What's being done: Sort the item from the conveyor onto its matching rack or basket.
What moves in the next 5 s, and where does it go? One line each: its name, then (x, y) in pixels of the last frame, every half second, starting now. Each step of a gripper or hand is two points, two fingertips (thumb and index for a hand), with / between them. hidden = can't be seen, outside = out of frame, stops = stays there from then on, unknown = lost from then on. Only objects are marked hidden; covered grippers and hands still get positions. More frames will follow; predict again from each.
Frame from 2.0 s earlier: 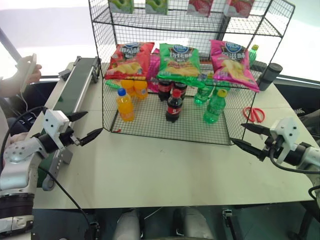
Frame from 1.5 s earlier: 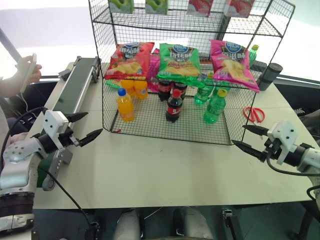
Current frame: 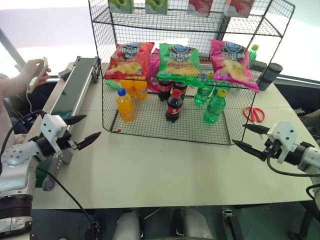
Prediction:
pink chip bag: (233, 65) (233, 65) (233, 65) (230, 65) (142, 61) (21, 60) (50, 33) (84, 66) (78, 74) (70, 87) (65, 101)
left gripper: (87, 116)/(102, 131) (88, 115)/(103, 131) (89, 115)/(104, 131) (90, 115)/(104, 131) (92, 115)/(106, 132) (93, 116)/(106, 133) (93, 118)/(106, 134) (93, 118)/(107, 134) (94, 119)/(108, 135) (74, 119)/(90, 138) (26, 137)/(46, 157)
right gripper: (242, 125)/(231, 140) (242, 126)/(232, 140) (242, 126)/(232, 141) (241, 127)/(231, 142) (241, 127)/(231, 142) (241, 127)/(230, 143) (241, 129)/(231, 144) (239, 129)/(231, 145) (237, 127)/(228, 142) (211, 124)/(203, 140) (177, 135)/(173, 159)
hand on the left: (42, 61)/(50, 70) (47, 67)/(53, 69) (51, 74)/(56, 69) (52, 75)/(57, 68) (50, 76)/(54, 69) outside outside (22, 41)/(34, 49) outside (26, 46)/(38, 54) (30, 45)/(41, 54)
hand on the right: (26, 134)/(28, 138) (114, 103)/(120, 101) (202, 71)/(213, 64) (220, 63)/(231, 57) (150, 25)/(166, 10) (4, 55)/(9, 43) (50, 35)/(53, 25) (93, 63)/(98, 58) (34, 43)/(51, 61) (28, 130)/(30, 135) (27, 130)/(29, 134)

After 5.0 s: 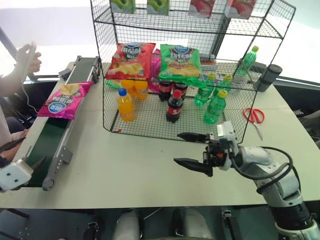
pink chip bag: (65, 101) (55, 117) (48, 132) (50, 129) (71, 112) (103, 127) (155, 130) (162, 130) (166, 128) (228, 100) (239, 74)
left gripper: (26, 137)/(46, 157) (25, 139)/(42, 158) (32, 137)/(42, 150) (45, 136)/(47, 138) (61, 117)/(65, 119) (94, 127)/(98, 130) (139, 127)/(143, 130) (147, 127)/(151, 129) (146, 130)/(150, 133) (139, 119)/(145, 135) (150, 112)/(158, 131)
right gripper: (177, 135)/(173, 159) (178, 130)/(174, 154) (179, 130)/(175, 154) (181, 129)/(176, 152) (184, 128)/(179, 151) (186, 130)/(182, 151) (184, 137)/(187, 155) (179, 142)/(178, 160) (179, 145)/(178, 149) (227, 116)/(224, 120) (251, 79)/(249, 85)

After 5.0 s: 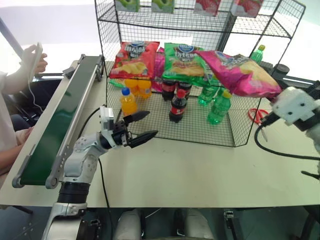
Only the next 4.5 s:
pink chip bag: (239, 74) (236, 66) (231, 65) (226, 64) (225, 65) (224, 64) (227, 63) (231, 66) (232, 67) (234, 67)
left gripper: (150, 112)/(158, 131) (154, 105)/(166, 124) (156, 104)/(170, 123) (157, 105)/(170, 124) (159, 108)/(173, 128) (160, 110)/(174, 129) (160, 109)/(174, 129) (160, 106)/(174, 126) (146, 106)/(160, 125) (123, 107)/(137, 125)
right gripper: (251, 79)/(249, 85) (256, 64)/(243, 80) (258, 58)/(239, 79) (260, 52)/(237, 80) (252, 56)/(237, 78) (242, 70)/(238, 78) (246, 65)/(238, 78) (262, 59)/(241, 88) (256, 85)/(236, 112) (239, 112)/(226, 135)

